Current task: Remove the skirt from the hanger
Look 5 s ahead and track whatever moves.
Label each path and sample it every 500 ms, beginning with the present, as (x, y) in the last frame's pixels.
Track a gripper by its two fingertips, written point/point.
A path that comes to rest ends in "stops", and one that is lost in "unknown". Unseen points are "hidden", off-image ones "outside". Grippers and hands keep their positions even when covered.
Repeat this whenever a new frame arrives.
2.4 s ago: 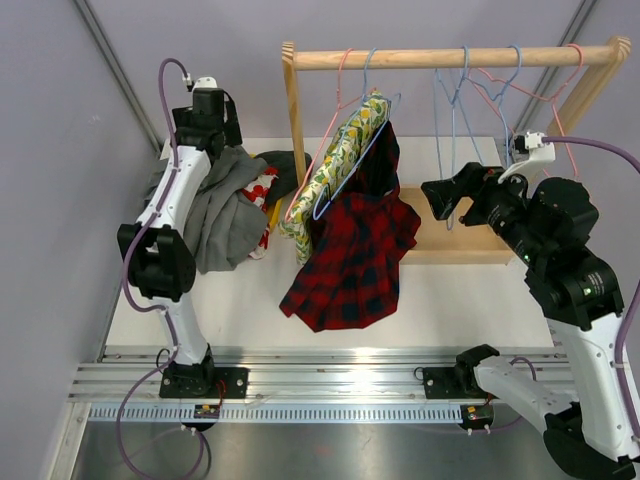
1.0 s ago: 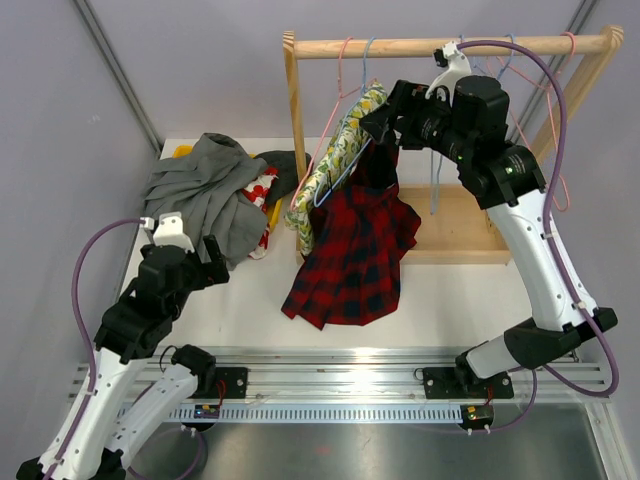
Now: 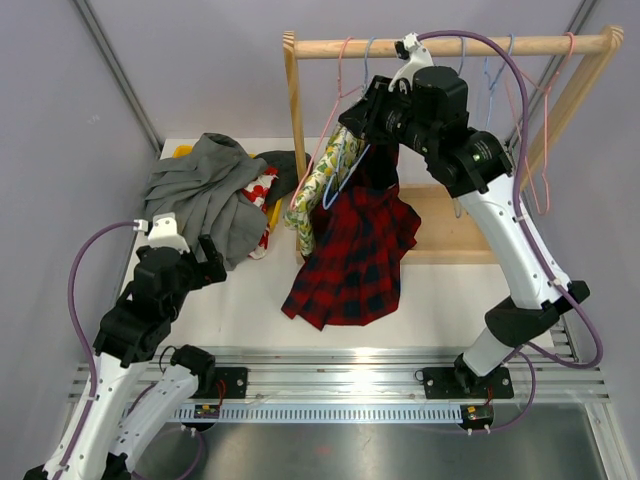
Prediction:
red plaid skirt: (355, 245) (362, 241) (368, 238) (378, 232) (386, 235) (392, 238) (391, 247) (388, 257) (385, 267) stops
lemon print skirt: (333, 166) (333, 172) (335, 177) (335, 182) (339, 179) (342, 175) (343, 169) (343, 161) stops
blue wire hanger: (358, 130) (376, 134) (392, 135) (415, 132) (423, 136) (428, 138) (429, 138) (431, 138) (434, 136) stops
pink wire hanger: (332, 128) (340, 132) (349, 136) (342, 136) (342, 136) (341, 136) (340, 133) (339, 129) (337, 127) stops
robot's left gripper: (182, 262)/(220, 255) (184, 262)/(223, 255) (221, 144)/(264, 153) (386, 192)/(414, 229) (405, 224)/(430, 259) (436, 229)/(441, 236) (431, 240)/(432, 241) (423, 240)/(424, 241) (421, 236)/(422, 236) (422, 222)/(423, 223) (401, 258)/(401, 259)
robot's right gripper: (342, 118)/(349, 119) (370, 124)/(370, 124) (390, 122)/(390, 122) (416, 119)/(416, 119) (429, 124)/(429, 124) (431, 129)/(431, 129) (435, 135)/(435, 135) (437, 133)/(437, 133) (434, 128)/(434, 128) (435, 125)/(435, 125) (430, 112)/(430, 112)

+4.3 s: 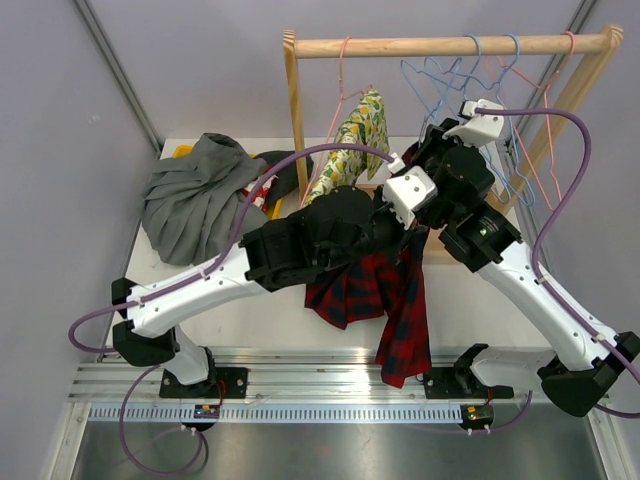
red plaid skirt: (382, 272) (384, 268) (384, 264) (375, 261) (392, 247) (377, 263) (360, 268) (362, 270) (365, 268) (363, 272) (354, 290)
lemon print skirt: (345, 160) (344, 155) (343, 168) (344, 160) (348, 168) (342, 157) (322, 150) (341, 162) (335, 149) (333, 178) (340, 154)
blue wire hanger: (438, 132) (434, 130) (432, 137) (462, 198) (505, 201) (515, 240) (502, 261) (485, 220) (466, 173) (468, 129) (435, 120)
pink wire hanger: (336, 128) (334, 126) (332, 124) (330, 124) (332, 124) (330, 124) (313, 122) (318, 126) (325, 126) (334, 130) (344, 128)
robot's left gripper: (426, 225)/(427, 226) (406, 240)/(407, 240) (397, 267)/(398, 267) (386, 182)/(386, 183) (371, 174)/(372, 174) (345, 181)/(346, 181) (321, 189)/(356, 198) (360, 214)/(390, 235) (378, 273)/(392, 282) (383, 294)/(383, 294) (349, 320)/(349, 320)
robot's right gripper: (434, 127)/(434, 127) (429, 118)/(429, 118) (432, 113)/(432, 113) (467, 161)/(467, 161) (502, 169)/(502, 169) (515, 211)/(515, 211) (497, 231)/(497, 231) (473, 189)/(473, 189) (455, 153)/(455, 153) (470, 112)/(470, 112) (425, 98)/(425, 98)

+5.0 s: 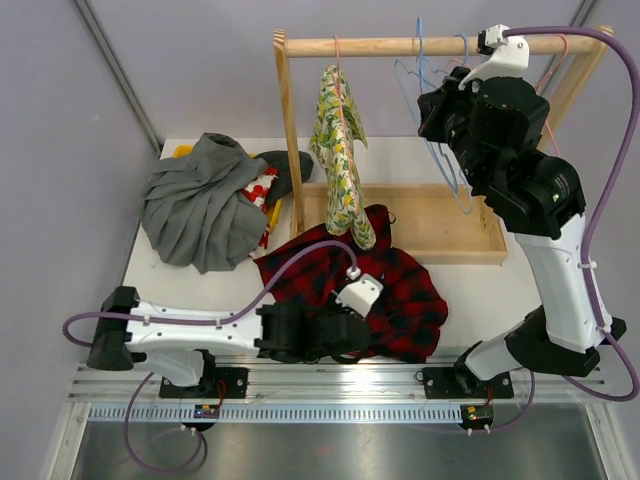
red plaid skirt: (354, 290) (299, 290) (235, 249) (215, 211) (215, 223) stops
lemon print skirt: (340, 154) (328, 169) (341, 168) (336, 173) (331, 174) (334, 172) (334, 172) (335, 171) (341, 167) (345, 158) (356, 158)
blue wire hanger: (434, 120) (432, 127) (421, 128) stops
pink wire hanger: (344, 128) (339, 134) (331, 134) (323, 129) (320, 129) (325, 132) (329, 133) (334, 133) (344, 126) (356, 114) (371, 114)
robot's left gripper: (349, 320)/(349, 320) (267, 254)/(267, 254) (205, 147)/(205, 147) (169, 87)/(169, 87) (210, 139)/(210, 139) (192, 165)/(217, 161) (210, 134)/(250, 131) (208, 192)/(251, 189) (201, 214)/(243, 208) (239, 208)/(281, 213) (327, 221)/(357, 245)
robot's right gripper: (425, 98)/(425, 98) (430, 114)/(430, 114) (425, 137)/(470, 145) (422, 159)/(466, 166) (411, 167)/(453, 173) (393, 171)/(430, 162) (345, 122)/(381, 112) (327, 121)/(362, 117) (334, 132)/(334, 132) (348, 107)/(348, 107) (362, 114)/(362, 114)

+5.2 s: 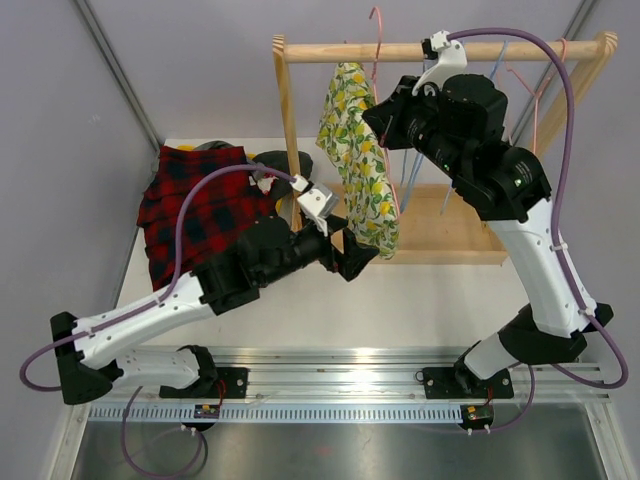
lemon print skirt: (360, 158) (372, 163) (373, 180) (349, 286) (286, 257) (224, 198) (222, 194) (220, 190) stops
blue wire hanger: (420, 130) (423, 130) (425, 130) (429, 125) (429, 124) (428, 124) (429, 128) (430, 132) stops
pink wire hanger: (376, 114) (388, 118) (386, 116) (388, 109) (382, 117) (377, 126) (377, 126) (376, 126) (378, 126) (382, 125) (385, 130)
robot's left gripper: (348, 223)/(378, 248) (377, 225)/(378, 226) (356, 269)/(356, 269) (319, 345)/(319, 345) (271, 219)/(271, 219) (181, 97)/(181, 97) (202, 143)/(202, 143) (194, 171)/(232, 169) (212, 203)/(254, 208) (198, 256)/(235, 258) (196, 257)/(234, 258)
robot's right gripper: (368, 113)/(368, 113) (382, 117)/(382, 117) (382, 115)/(382, 115) (383, 99)/(383, 99) (377, 101)/(377, 101) (372, 128)/(372, 128) (385, 140)/(385, 140) (372, 141)/(411, 146) (393, 185)/(428, 178) (454, 244)/(487, 239) (464, 250)/(498, 249)

